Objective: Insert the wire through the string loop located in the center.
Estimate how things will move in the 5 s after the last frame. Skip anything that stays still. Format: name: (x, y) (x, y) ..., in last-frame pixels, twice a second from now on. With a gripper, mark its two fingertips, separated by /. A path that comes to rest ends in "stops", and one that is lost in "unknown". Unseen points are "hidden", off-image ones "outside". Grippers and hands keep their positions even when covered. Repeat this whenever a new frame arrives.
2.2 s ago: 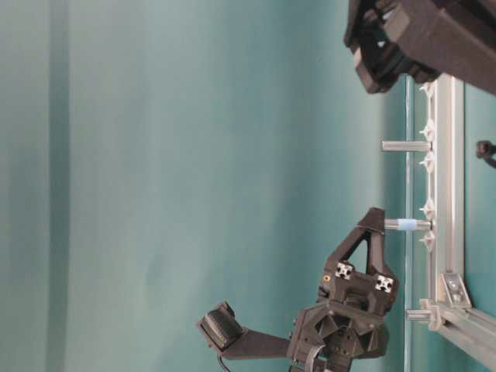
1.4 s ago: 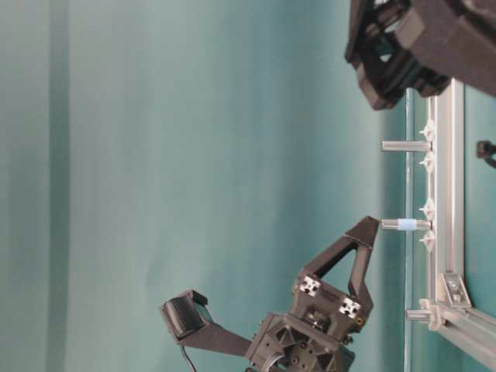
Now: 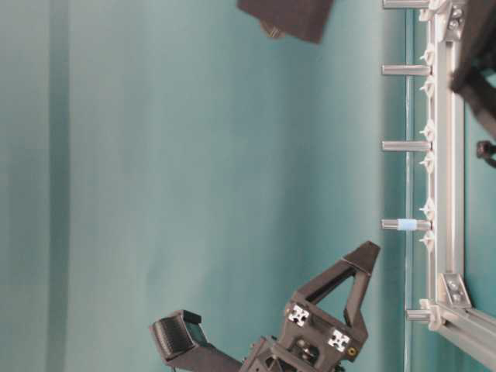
left gripper: (375, 244)/(374, 243) (384, 251)/(383, 250) stops

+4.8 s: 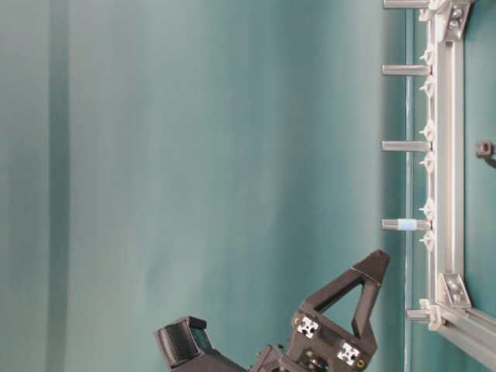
left gripper: (385, 253)/(384, 252) (386, 253)/(385, 252) (386, 253)/(385, 252) (386, 253)/(385, 252) (387, 253)/(387, 252) (391, 253)/(391, 252) (398, 256)/(396, 254) (422, 302)/(406, 297) (449, 274)/(423, 265) (475, 256)/(444, 243) (494, 248)/(463, 230)

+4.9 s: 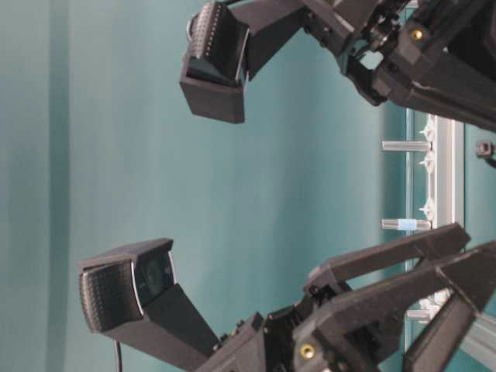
right gripper: outside outside outside outside outside outside outside outside outside (477, 85)/(494, 54) (475, 70)/(494, 37)

